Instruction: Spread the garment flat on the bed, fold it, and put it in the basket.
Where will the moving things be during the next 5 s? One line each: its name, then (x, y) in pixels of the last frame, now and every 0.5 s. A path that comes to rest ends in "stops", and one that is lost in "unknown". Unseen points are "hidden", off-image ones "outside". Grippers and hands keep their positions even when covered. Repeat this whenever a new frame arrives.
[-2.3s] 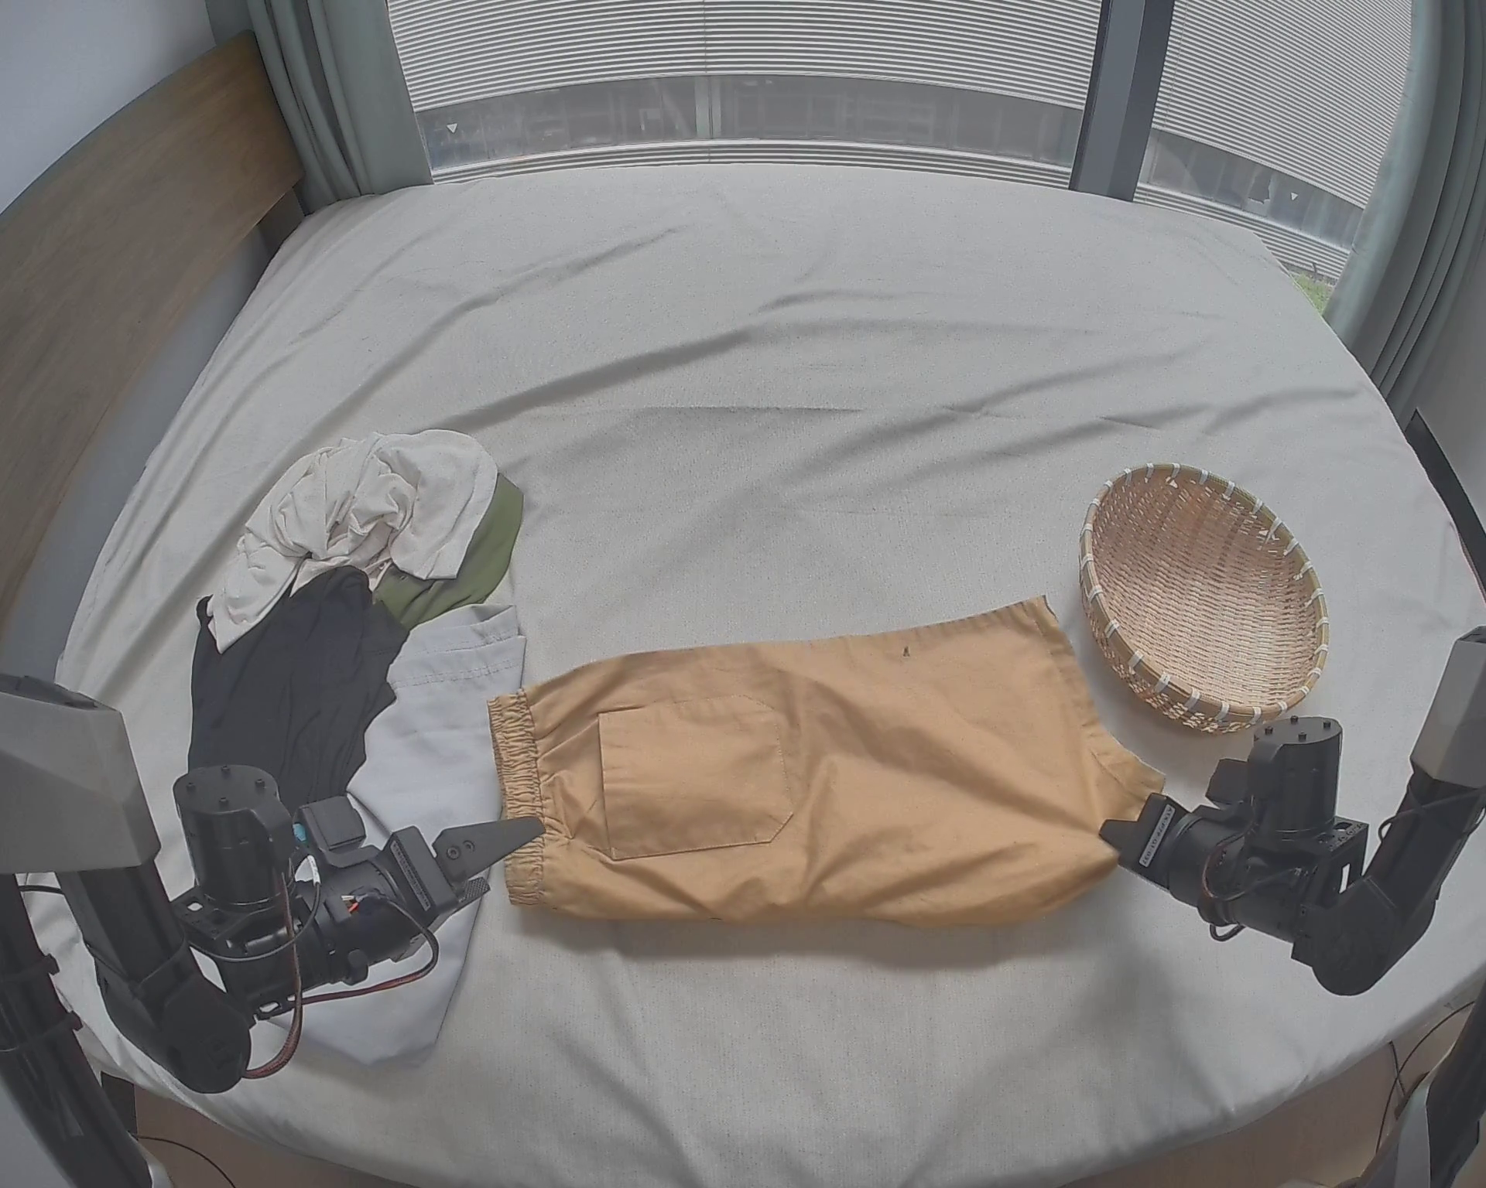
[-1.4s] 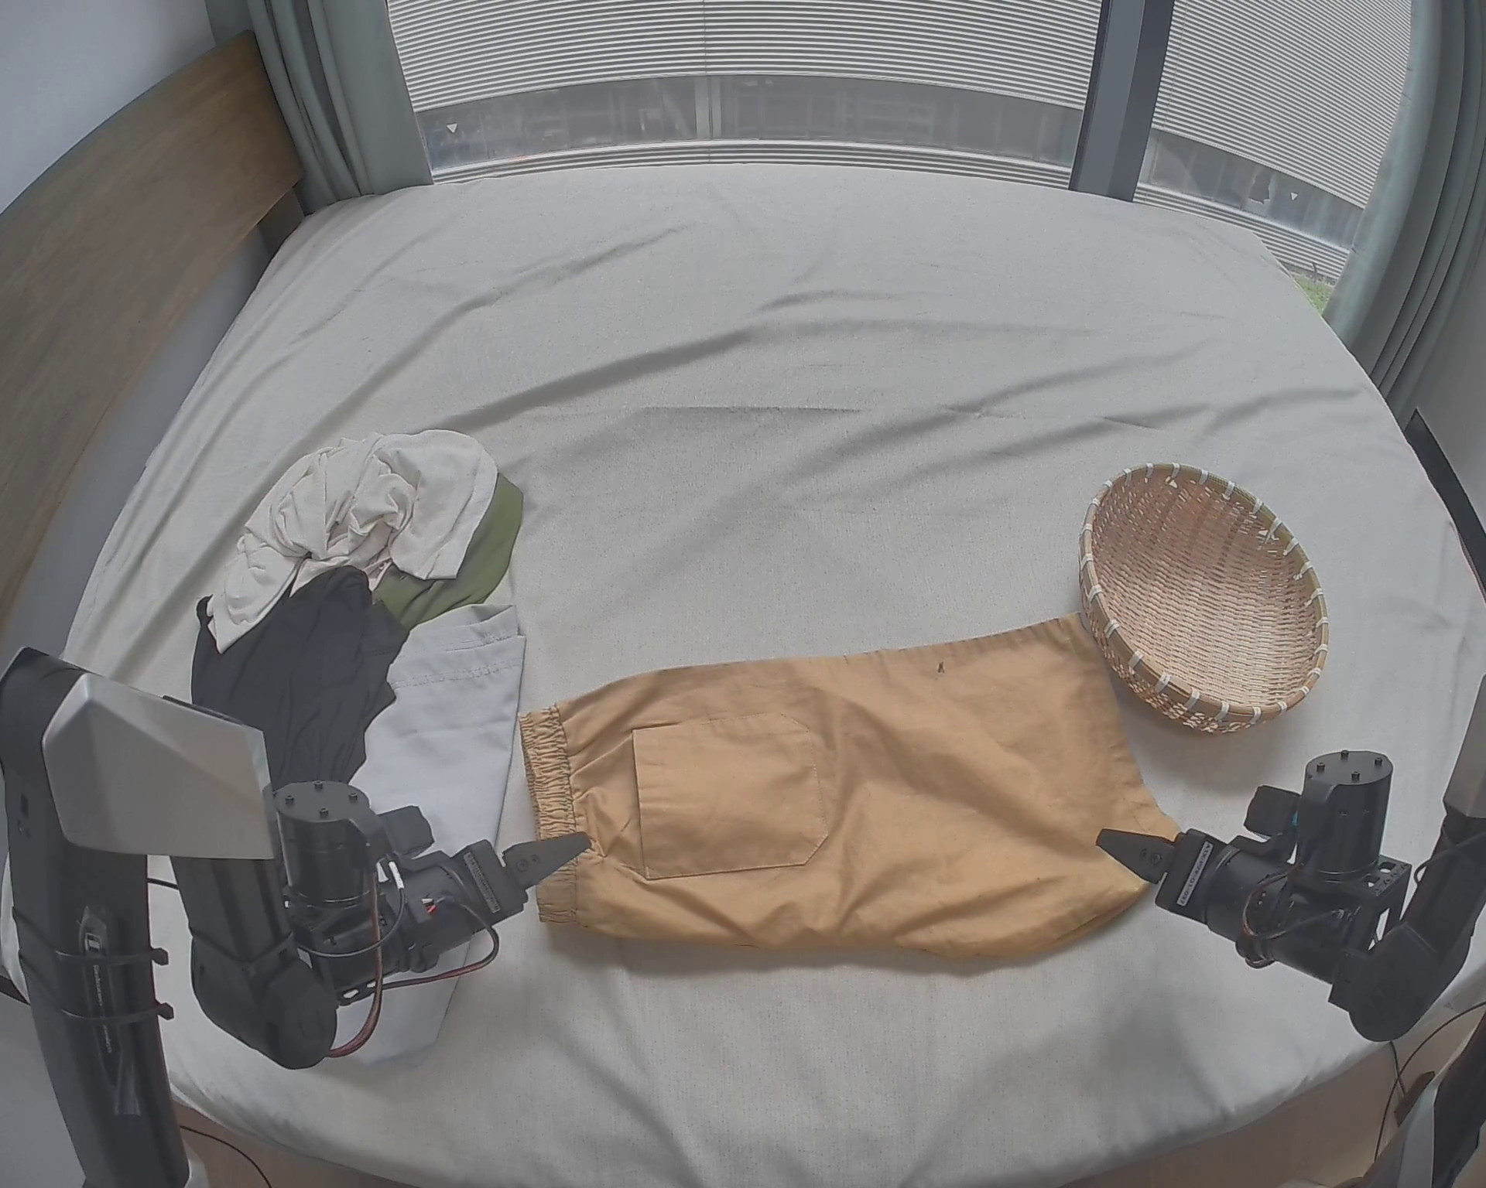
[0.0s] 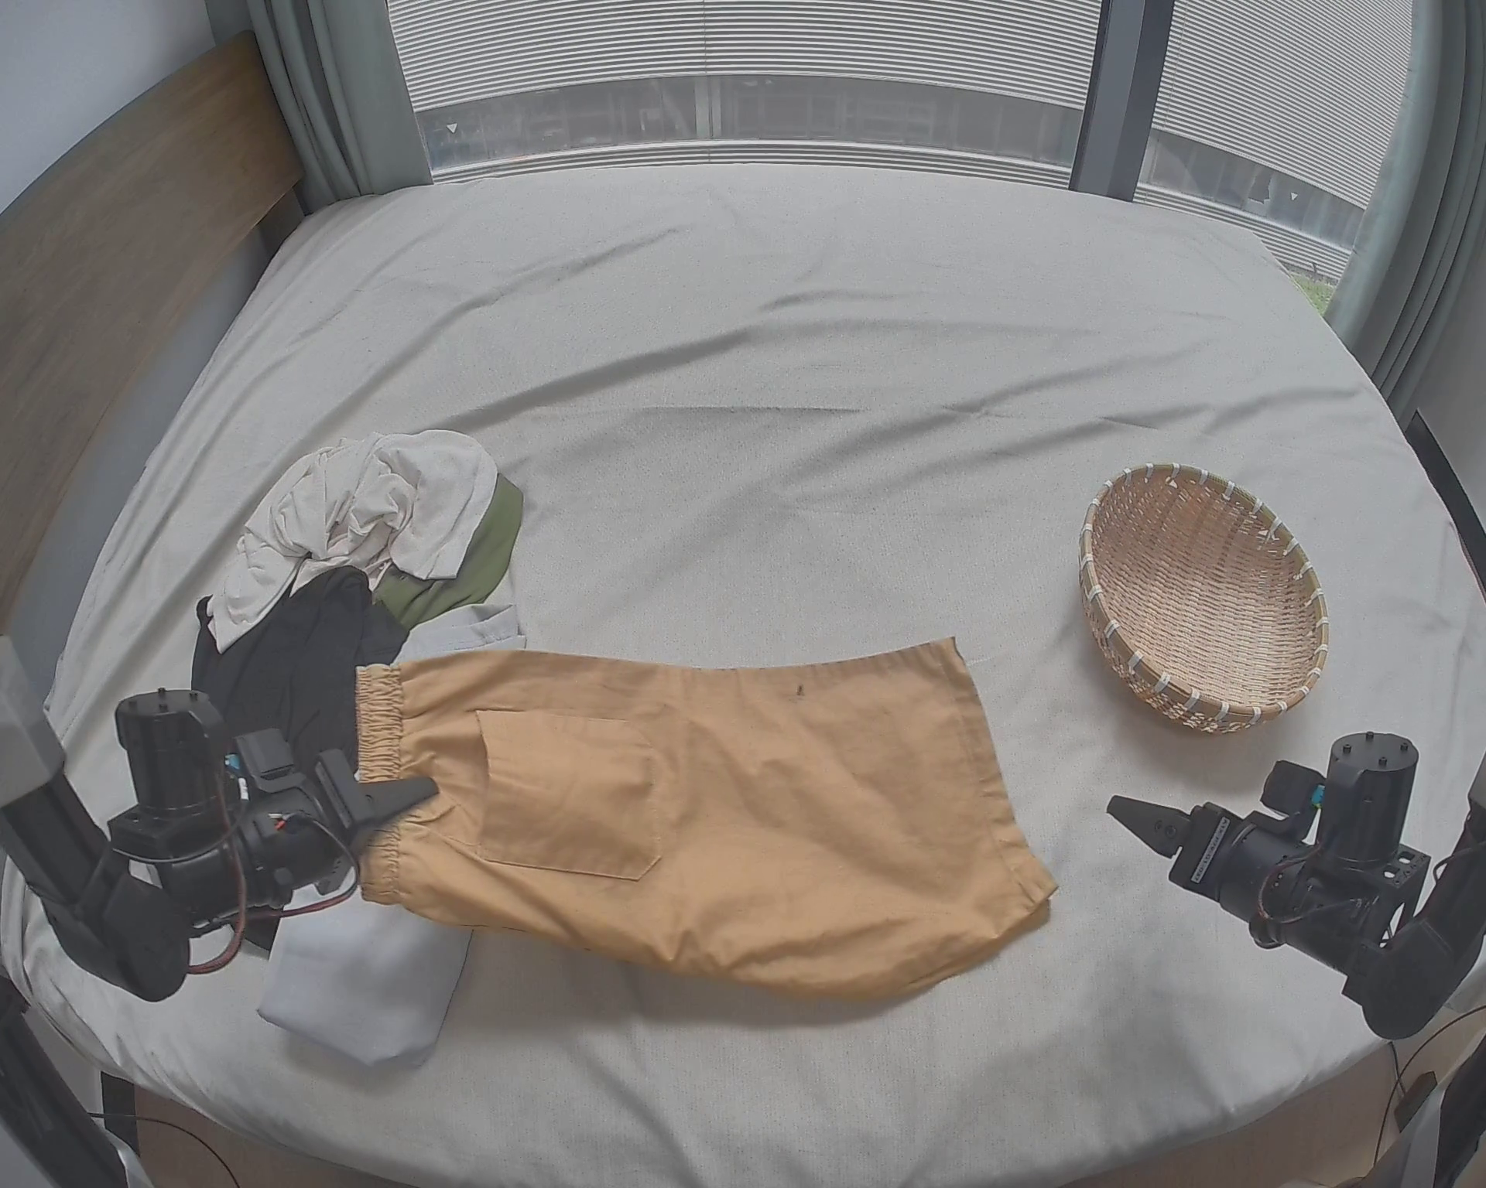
tan shorts: (710, 817) (754, 817) (799, 818) (830, 826) (831, 831) (831, 831) (831, 831) (829, 830) (823, 827) (834, 799) (905, 697)
robot's left gripper: (396, 796) (489, 775) (718, 758) (813, 784) (812, 799) (696, 824) (578, 844) (463, 874) (428, 894) stops
robot's right gripper: (1169, 832) (1161, 833) (1148, 831) (1137, 819) (1114, 848) (1058, 880) (1007, 883) (958, 890) (946, 882) (941, 802) (1004, 645)

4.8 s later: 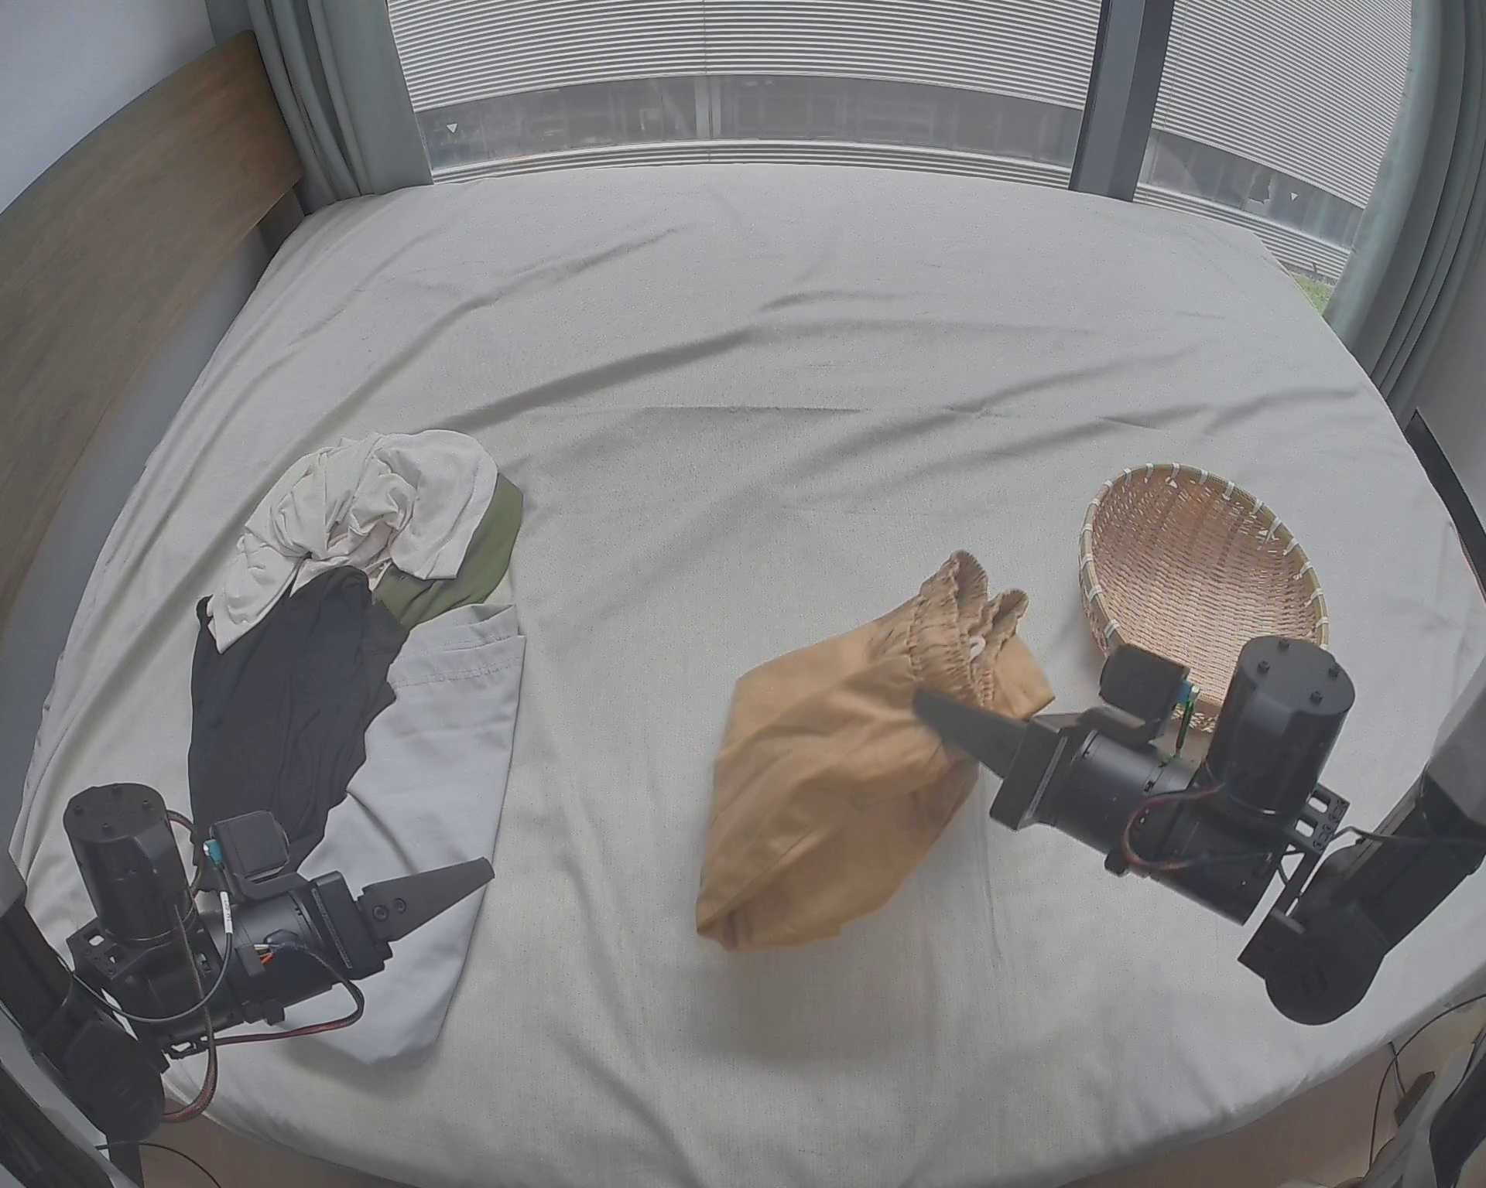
tan shorts: (854, 759) (980, 603) (1110, 471) (1219, 520) (1221, 573) (1221, 580) (1221, 586) stops
robot's left gripper: (423, 895) (425, 896) (430, 899) (433, 901) (435, 895) (457, 885) (380, 939) (232, 1124) (192, 1145) (123, 1059) (93, 1047)
robot's right gripper: (970, 696) (1082, 524) (1216, 423) (1288, 494) (1243, 606) (1176, 710) (1206, 830) (1345, 941) (1415, 997) (1449, 986) (1445, 992)

